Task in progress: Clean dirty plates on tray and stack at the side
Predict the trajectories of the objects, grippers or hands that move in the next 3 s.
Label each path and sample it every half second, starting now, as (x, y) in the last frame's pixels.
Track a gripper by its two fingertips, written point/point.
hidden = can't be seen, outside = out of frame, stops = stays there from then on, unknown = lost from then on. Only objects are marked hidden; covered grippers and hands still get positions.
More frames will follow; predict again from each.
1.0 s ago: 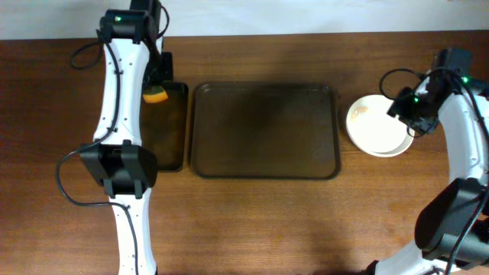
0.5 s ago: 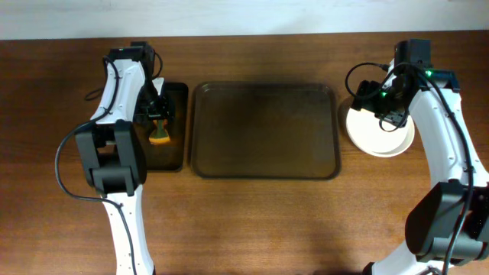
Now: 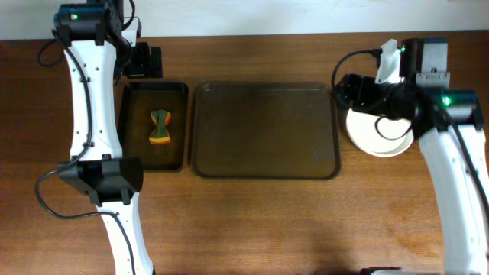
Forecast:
robot's left gripper: (120, 76)/(160, 73) (120, 76)/(160, 73) (120, 76)/(160, 73) (120, 76)/(160, 73) (113, 53)/(155, 51) (106, 153)/(152, 152) (120, 174)/(164, 177)
robot's right gripper: (333, 90)/(369, 96) (337, 76)/(380, 78) (347, 157)/(389, 152) (337, 172)/(376, 168) stops

